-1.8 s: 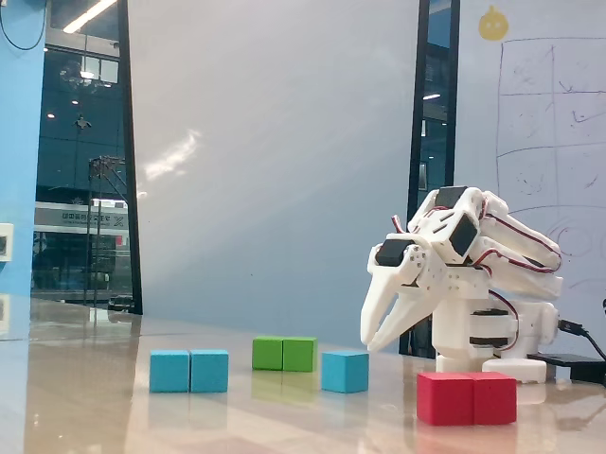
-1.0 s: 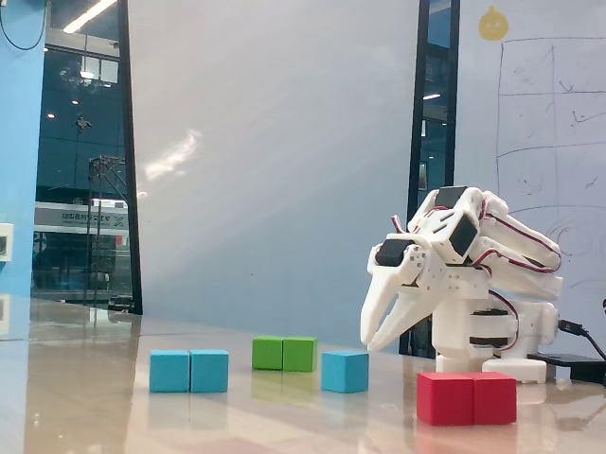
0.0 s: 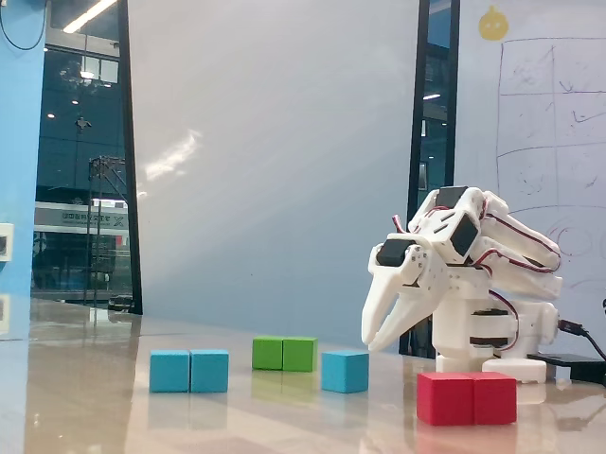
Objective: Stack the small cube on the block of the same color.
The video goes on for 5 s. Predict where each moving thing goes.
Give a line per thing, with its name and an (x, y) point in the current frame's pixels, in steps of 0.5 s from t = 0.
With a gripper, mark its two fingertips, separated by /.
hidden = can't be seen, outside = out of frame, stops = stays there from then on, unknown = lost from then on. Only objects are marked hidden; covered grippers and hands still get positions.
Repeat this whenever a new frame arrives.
gripper: (371, 348)/(370, 347) (371, 348)/(371, 347) (371, 346)/(370, 345) (352, 269)/(351, 268) (367, 319)/(366, 318) (371, 333)/(365, 333) (370, 332)/(310, 331) (382, 351)/(323, 364) (369, 367)/(308, 377) (358, 376)/(321, 379) (357, 376)/(331, 378)

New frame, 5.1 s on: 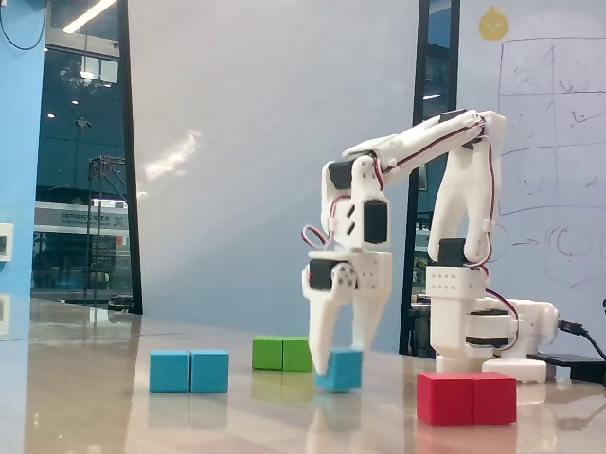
small blue cube: (338, 369) (297, 302) (253, 282) (230, 304) (206, 327) (201, 331) (202, 332) (204, 332) stops
gripper: (355, 375)/(329, 377) (317, 301)/(290, 295) (262, 290)/(232, 284) (226, 311)/(195, 305) (221, 334)/(190, 331) (213, 335)/(182, 332) (215, 336)/(184, 332) (218, 337)/(187, 333) (223, 341)/(184, 338) (223, 337)/(147, 331) (211, 329)/(141, 322)

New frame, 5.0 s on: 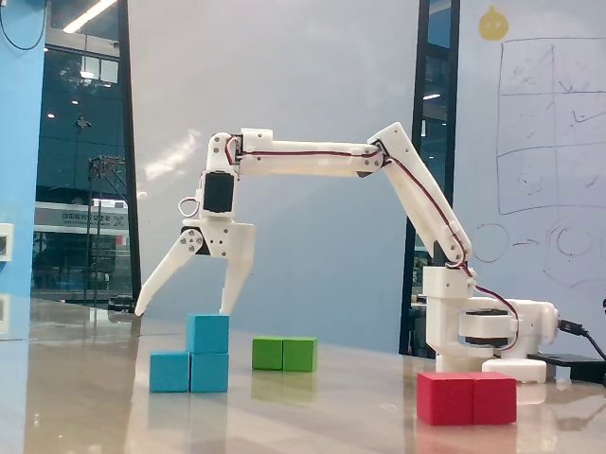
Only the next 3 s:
gripper: (211, 329)/(141, 322) (245, 287)/(177, 274) (359, 284)/(310, 269) (376, 314)/(374, 312) (380, 344)/(380, 344) stops

